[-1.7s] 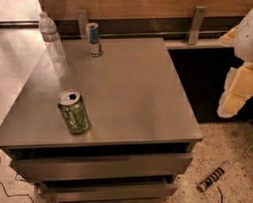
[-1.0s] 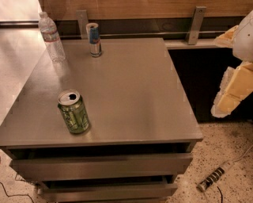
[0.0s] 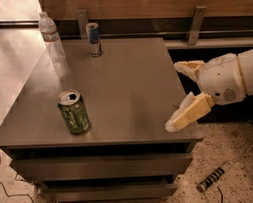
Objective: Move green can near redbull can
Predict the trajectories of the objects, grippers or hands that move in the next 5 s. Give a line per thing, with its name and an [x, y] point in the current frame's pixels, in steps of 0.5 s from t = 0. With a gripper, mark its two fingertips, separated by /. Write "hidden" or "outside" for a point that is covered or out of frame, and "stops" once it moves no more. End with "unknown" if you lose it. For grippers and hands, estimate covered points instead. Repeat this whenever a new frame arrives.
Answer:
white gripper with yellow fingers: [169, 128]/[175, 66] [144, 128]/[153, 64] [131, 128]/[142, 62] [120, 128]/[133, 63] [102, 131]/[117, 69] [89, 134]/[103, 75] [79, 138]/[92, 79] [71, 138]/[83, 84] [68, 128]/[78, 90] [65, 121]/[75, 95] [67, 118]/[76, 94]

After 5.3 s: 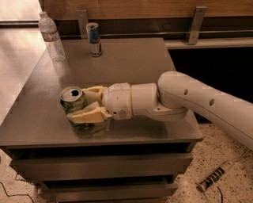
green soda can: [76, 108] [94, 96] [114, 81] [136, 66] [140, 49] [137, 48] [129, 46] [121, 47] [116, 49] stops
white gripper with yellow fingers: [69, 116]/[78, 92] [87, 102]/[96, 81] [108, 86]/[117, 68] [129, 69]/[139, 53] [134, 52]/[143, 39] [131, 51]/[140, 39] [123, 49]/[132, 37] [116, 49]/[124, 38] [110, 50]/[118, 39] [109, 50]/[118, 40] [108, 50]/[116, 39]

